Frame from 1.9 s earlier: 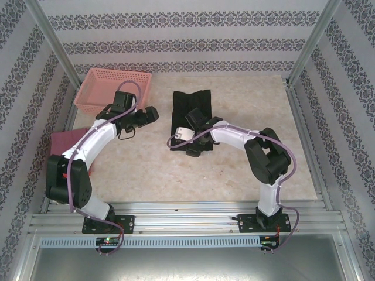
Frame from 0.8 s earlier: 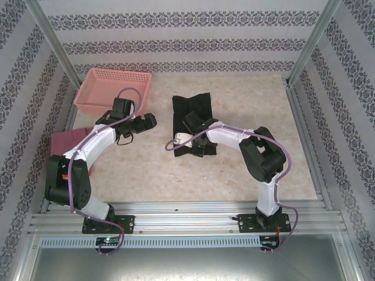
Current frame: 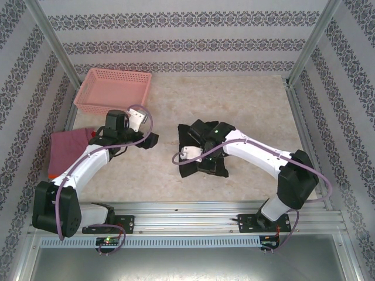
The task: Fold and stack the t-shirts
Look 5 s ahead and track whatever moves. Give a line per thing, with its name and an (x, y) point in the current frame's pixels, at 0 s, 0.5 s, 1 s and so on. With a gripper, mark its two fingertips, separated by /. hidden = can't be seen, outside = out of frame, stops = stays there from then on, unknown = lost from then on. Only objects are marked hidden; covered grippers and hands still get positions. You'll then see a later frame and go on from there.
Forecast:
black t-shirt with gold print: (202, 150) (200, 144) (203, 129) (204, 123) (203, 115) (204, 115) (203, 125) (201, 137) (199, 147) (198, 153) (198, 153)
robot's left gripper: (140, 126)/(157, 135) (143, 128)/(158, 140) (144, 130)/(159, 142) (147, 132)/(161, 144) (150, 131)/(164, 143) (158, 130)/(171, 141) (156, 123)/(171, 131) (149, 124)/(166, 126) (163, 127)/(176, 123) (179, 136)/(185, 134) (181, 139)/(184, 138)
robot's right gripper: (202, 169)/(202, 169) (198, 147)/(198, 147) (199, 128)/(199, 127) (200, 119)/(200, 118) (202, 111)/(209, 101) (200, 110)/(214, 103) (199, 120)/(210, 115) (195, 151)/(203, 141) (195, 145)/(201, 133) (197, 147)/(201, 138) (196, 150)/(199, 144)

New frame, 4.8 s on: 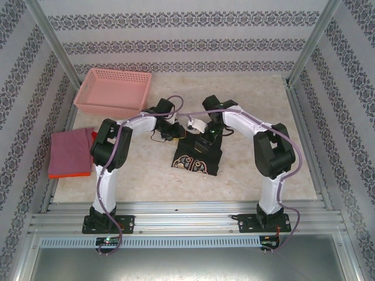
black t-shirt with gold print: (198, 153) (198, 154) (198, 155) (197, 154) (197, 150) (198, 147) stops
robot's left gripper: (180, 138)/(184, 137) (181, 139)/(184, 138) (181, 140)/(183, 139) (181, 140)/(182, 140) (182, 140)/(182, 140) (182, 140)/(182, 140) (182, 140)/(182, 140) (180, 140)/(184, 139) (169, 147)/(177, 145) (175, 142)/(188, 138) (180, 144)/(186, 142)
robot's right gripper: (197, 149)/(200, 142) (194, 151)/(197, 146) (195, 153)/(196, 153) (196, 146)/(196, 146) (195, 134)/(195, 134) (199, 132)/(199, 132) (199, 131)/(199, 131) (199, 131)/(207, 122) (211, 127)/(228, 126) (210, 142)/(222, 147) (206, 142)/(212, 146)

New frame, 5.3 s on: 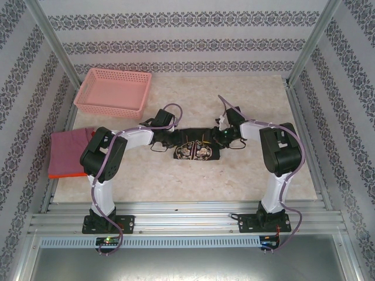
black t-shirt with gold print: (197, 144) (195, 143) (187, 145) (166, 147) (152, 148) (134, 147) (114, 147) (94, 147) (83, 147) (79, 148) (75, 149)
robot's left gripper: (181, 143)/(186, 142) (184, 141)/(184, 141) (172, 142)/(173, 142) (151, 144)/(151, 144) (137, 143)/(137, 143) (116, 144)/(116, 144) (97, 143)/(98, 143) (81, 137)/(81, 137) (71, 137)/(71, 137) (61, 138)/(61, 138) (56, 146)/(56, 146)
robot's right gripper: (202, 141)/(208, 145) (198, 140)/(205, 145) (201, 133)/(213, 139) (199, 131)/(211, 135) (196, 131)/(208, 135) (186, 128)/(198, 130) (168, 135)/(178, 133) (160, 142)/(169, 136) (160, 141)/(168, 134) (160, 142)/(168, 136) (160, 144)/(169, 138)

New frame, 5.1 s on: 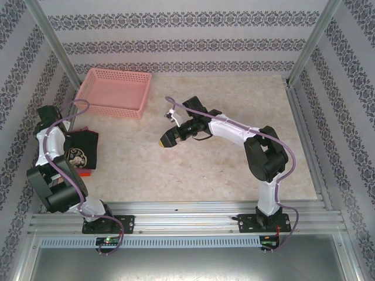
robot's left gripper: (55, 147)/(55, 147) (39, 148)/(64, 150) (49, 138)/(73, 133) (63, 150)/(82, 138) (61, 154)/(76, 140) (57, 148)/(73, 134) (84, 128)/(104, 121) (104, 140)/(125, 138) (103, 134)/(123, 133) (109, 133)/(128, 132) (109, 132)/(129, 132)
robot's right gripper: (160, 144)/(169, 138) (160, 143)/(169, 137) (159, 143)/(169, 137) (160, 144)/(169, 138) (162, 145)/(172, 140) (168, 141)/(177, 136) (184, 123)/(197, 119) (243, 114)/(264, 117) (250, 125)/(271, 129) (247, 123)/(267, 125) (244, 123)/(264, 124)

